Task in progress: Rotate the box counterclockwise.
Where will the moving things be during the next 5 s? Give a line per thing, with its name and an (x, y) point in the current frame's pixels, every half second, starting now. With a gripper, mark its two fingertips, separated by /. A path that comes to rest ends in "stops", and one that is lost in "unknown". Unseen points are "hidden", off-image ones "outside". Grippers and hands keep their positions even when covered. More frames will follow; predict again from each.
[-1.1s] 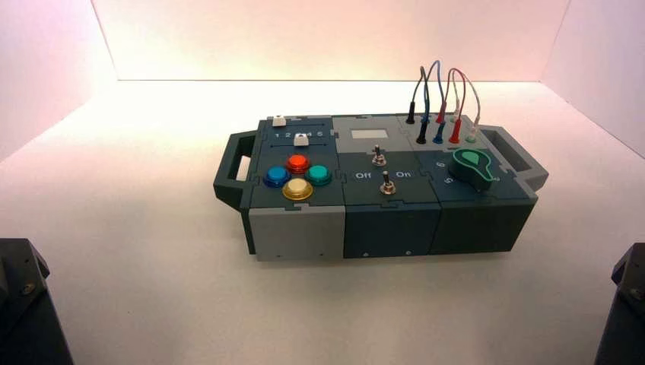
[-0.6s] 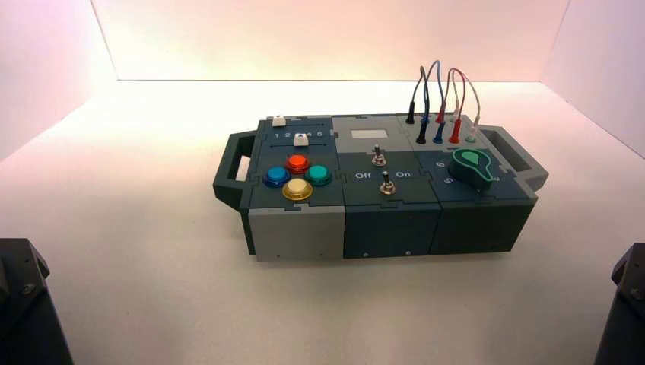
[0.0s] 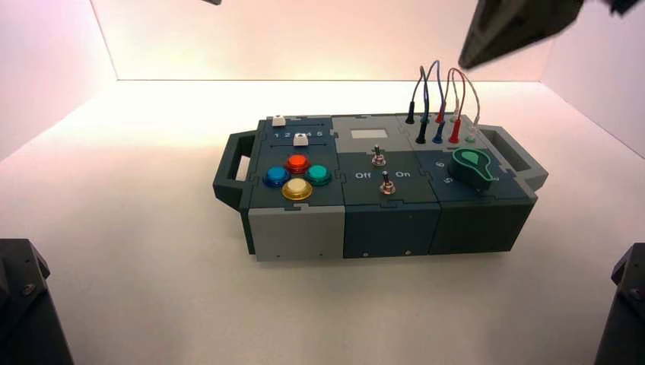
control box with buttons: (383, 185) (383, 185) (383, 185) (383, 185) (383, 185) (383, 185) (383, 183) (382, 181) (372, 172) (359, 165) (344, 164)
robot's left gripper: outside (244, 14)/(244, 14) (266, 28)/(266, 28) (295, 58)/(295, 58) (294, 79)/(294, 79) (297, 90)/(297, 90) (301, 110)/(301, 110) (301, 116)/(301, 116) (296, 112)/(296, 112) (285, 112)/(285, 112) (270, 142)/(270, 142)
robot's right gripper: (480, 41)/(480, 41) (468, 131)/(469, 131) (482, 182)/(483, 183) (496, 203)/(497, 203) (501, 232)/(501, 232) (482, 226)/(483, 226) (476, 223)/(477, 223) (478, 236)/(478, 236) (471, 203)/(471, 203) (457, 185)/(458, 185) (454, 152)/(454, 152)

